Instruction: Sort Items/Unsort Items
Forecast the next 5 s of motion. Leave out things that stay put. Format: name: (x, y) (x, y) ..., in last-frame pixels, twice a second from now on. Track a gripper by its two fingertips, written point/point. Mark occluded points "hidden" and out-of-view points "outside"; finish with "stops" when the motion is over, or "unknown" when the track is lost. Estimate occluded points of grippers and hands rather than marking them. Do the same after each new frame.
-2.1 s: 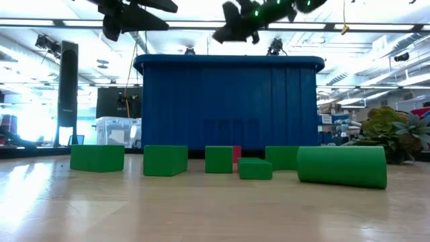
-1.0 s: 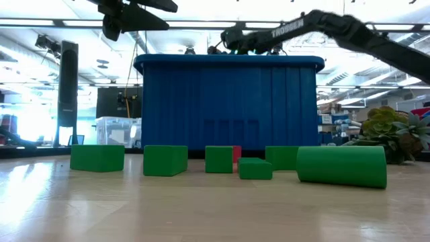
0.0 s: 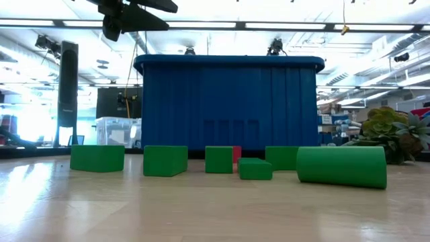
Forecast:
small red block: (234, 155) (234, 155) (234, 155) (234, 155) (234, 155) (235, 100) (235, 31) (216, 5) (194, 20) hidden hidden
right gripper: outside (259, 18)/(263, 21) (246, 78)/(251, 84) (227, 126)/(233, 131) (231, 147)/(237, 152) (232, 97)/(238, 101) (230, 30)/(236, 33) (215, 5)/(219, 9) (196, 20)/(201, 26) (191, 52)/(202, 57) (201, 55)/(215, 58)

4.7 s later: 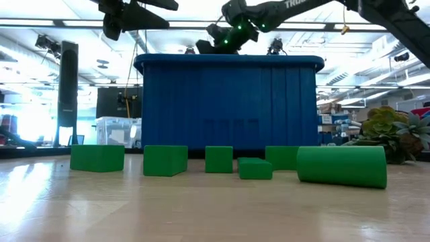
long red block: hidden hidden hidden hidden hidden hidden hidden hidden (282, 157) (270, 117) (255, 45)
right gripper: (190, 64)/(205, 69) (208, 50)/(221, 50) (226, 20)/(232, 28) (246, 22)/(245, 34) (282, 72)/(286, 78) (279, 106)/(291, 111) (272, 134)/(291, 139) (270, 152)/(286, 156) (279, 158)/(290, 161) (265, 111)/(272, 116) (249, 40)/(254, 43)

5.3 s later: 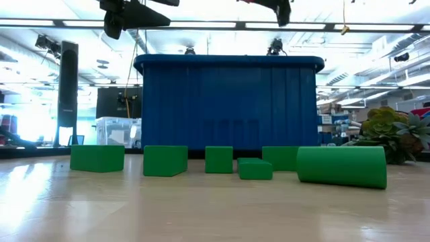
long red block: (247, 0) (243, 12) (239, 25) hidden hidden hidden hidden hidden hidden hidden hidden
right gripper: (242, 0)/(248, 0) (236, 10)/(244, 14) (230, 20)/(240, 28) (215, 41)/(228, 47) (201, 62)/(215, 66) (243, 43)/(253, 51) (299, 14)/(303, 28) (324, 30)/(328, 46) (330, 78)/(336, 91) (336, 125)/(344, 136) (338, 145)/(347, 153)

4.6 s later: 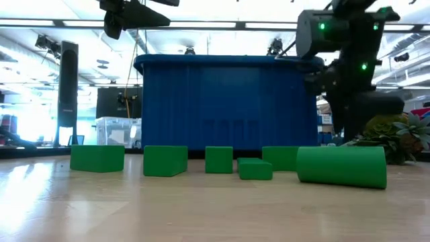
red cube: hidden hidden hidden (337, 136) (298, 89) (264, 41) (221, 17) (206, 36) hidden hidden hidden
potted succulent plant: (393, 136) (394, 136) (395, 136) (385, 134) (329, 128) (298, 131) stops
green cylinder: (341, 167) (341, 167) (341, 167) (341, 167) (336, 168) (297, 178) (187, 196) (87, 205) hidden hidden hidden
green block: (165, 161) (165, 161) (165, 161) (165, 161) (161, 161) (142, 161) stops
green cube: (219, 159) (219, 159) (219, 159) (219, 159) (209, 160) (179, 161) stops
flat green block: (255, 169) (255, 169) (255, 169) (254, 169) (243, 169) (206, 169) hidden (213, 169) stops
green block: (281, 159) (281, 159) (281, 159) (279, 159) (263, 159) (233, 161) hidden (234, 161) stops
left gripper: (171, 24)/(179, 3) (171, 24)/(179, 3) (171, 24)/(179, 3) (171, 24)/(179, 3) (171, 24)/(179, 3) (171, 24)/(179, 3) (171, 24)/(179, 3) (171, 24)/(179, 3) (172, 19)/(180, 2) (175, 12)/(183, 0) (187, 4)/(196, 0)
right gripper: (337, 134)/(345, 145) (339, 147)/(347, 155) (341, 160)/(349, 165) (339, 128)/(343, 132) (302, 79)/(307, 85) (266, 33)/(271, 37) (219, 12)/(224, 15) (203, 44)/(210, 49) (202, 60)/(214, 64) outside outside

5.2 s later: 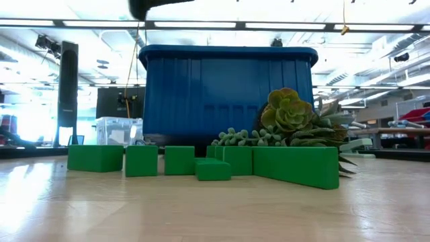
potted succulent plant: (300, 132) (300, 132) (302, 132) (302, 130) (301, 128) (303, 127) (305, 126) (310, 124) (318, 121) (348, 121) (349, 124)
green block: (142, 161) (142, 161) (142, 161) (139, 161) (132, 161) (129, 161) (125, 161) stops
green cube: (179, 161) (179, 161) (179, 161) (175, 161) (168, 161) (165, 161) stops
green block: hidden hidden hidden (331, 166) (342, 167) (345, 168) (348, 168) (356, 168) (368, 169) (376, 169) (377, 169)
green block: (216, 157) (216, 157) (215, 157) (209, 157) (198, 157) stops
left gripper: (195, 0)/(204, 0) (224, 74)/(235, 65) (240, 105)/(251, 97) (250, 122)/(263, 113) (251, 116)/(264, 105) (247, 106)/(258, 94) (243, 97)/(252, 83) (247, 107)/(257, 93) (255, 130)/(270, 116) (270, 148)/(283, 137) (235, 106)/(250, 91)
right gripper: outside (312, 86)/(317, 87) (301, 99)/(309, 106) (296, 109)/(307, 118) (299, 106)/(312, 113) (301, 92)/(312, 99) (302, 78)/(313, 85) (302, 78)/(316, 86) (302, 88)/(320, 96) (296, 94)/(313, 102) (292, 65)/(314, 82)

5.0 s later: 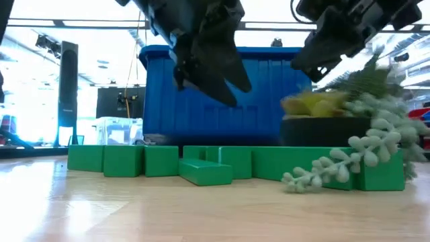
potted succulent plant: (349, 124) (345, 122) (368, 126) (391, 130) (413, 134) (415, 134) stops
long green block: (303, 167) (303, 167) (301, 166) (300, 164) (298, 163) (298, 163) (298, 163) (298, 163) (295, 162) (289, 138) (283, 103)
green block: (377, 169) (377, 169) (389, 168) (402, 168) (414, 167) stops
left gripper: (235, 106)/(250, 91) (229, 97)/(245, 79) (222, 100)/(237, 82) (216, 104)/(229, 85) (209, 108)/(221, 89) (203, 78)/(213, 65) (196, 48)/(205, 42) (190, 18)/(197, 18) stops
right gripper: (292, 65)/(314, 82) (294, 54)/(305, 77) (329, 78)/(340, 94) (365, 101)/(375, 112) (400, 124)/(411, 129) (361, 101)/(376, 109) (322, 78)/(342, 89) (283, 54)/(307, 69) (295, 126)/(312, 136) (300, 145)/(309, 152) (296, 108)/(300, 116)

